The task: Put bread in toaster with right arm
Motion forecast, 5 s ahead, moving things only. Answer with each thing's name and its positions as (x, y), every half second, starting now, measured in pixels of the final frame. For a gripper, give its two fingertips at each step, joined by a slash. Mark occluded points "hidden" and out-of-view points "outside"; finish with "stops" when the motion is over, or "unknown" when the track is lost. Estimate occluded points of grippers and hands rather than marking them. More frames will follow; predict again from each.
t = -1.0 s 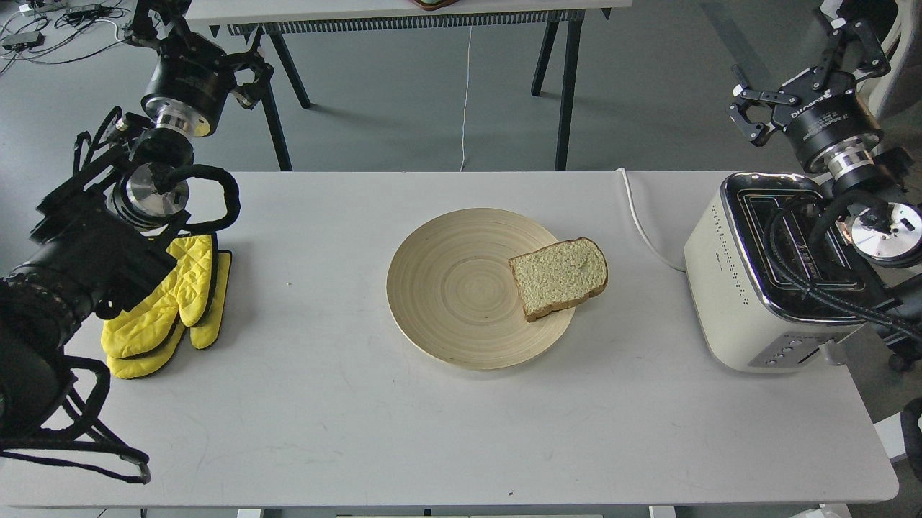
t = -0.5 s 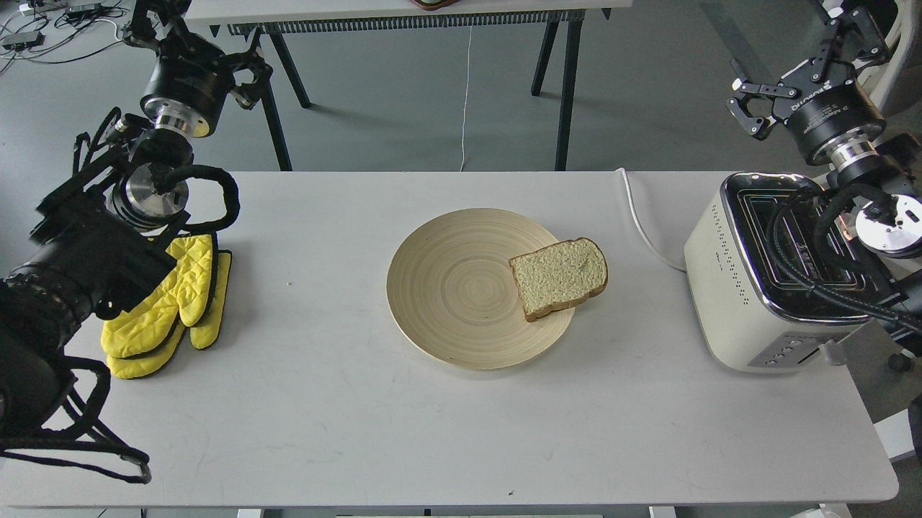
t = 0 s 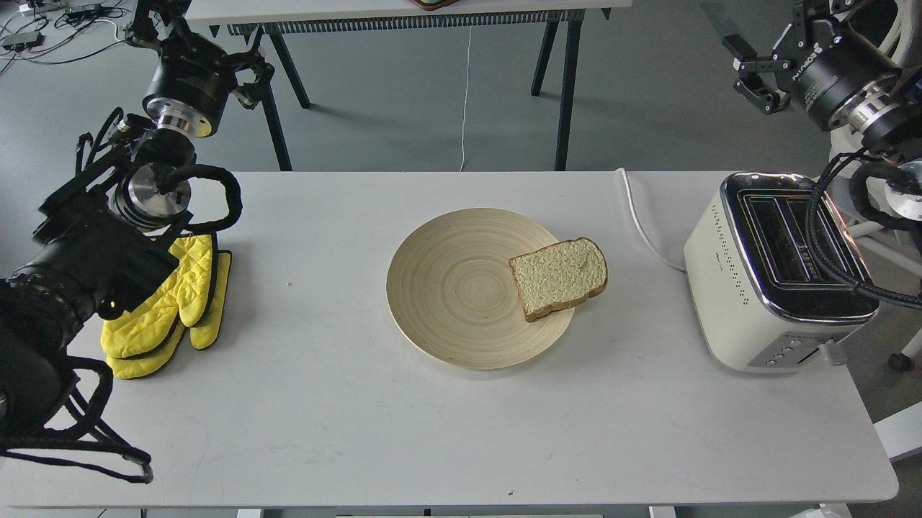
slice of bread: (559, 278) (559, 278) (559, 278) (559, 278) (559, 278) (560, 266) (561, 244) (610, 185) (734, 174) (819, 188) (816, 212)
robot's right gripper: outside/(730, 40) (636, 93)/(663, 126) (582, 201)/(618, 216) (585, 246)/(618, 257) (577, 258)/(607, 269) (589, 262)/(596, 265) (591, 252)/(591, 253) (661, 103)/(661, 103) (828, 94)/(829, 94) (867, 155)/(868, 155) (858, 179)/(862, 179)

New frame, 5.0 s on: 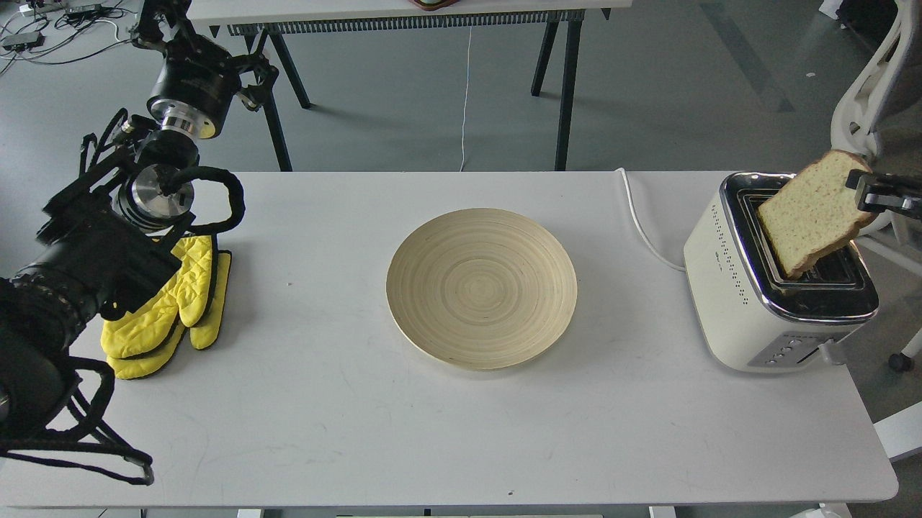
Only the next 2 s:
slice of bread: (815, 213) (780, 234) (771, 238) stops
robot's right gripper: (857, 180)/(863, 180) (812, 170)/(854, 172) (759, 73)/(789, 118) outside/(714, 60) outside/(685, 34)

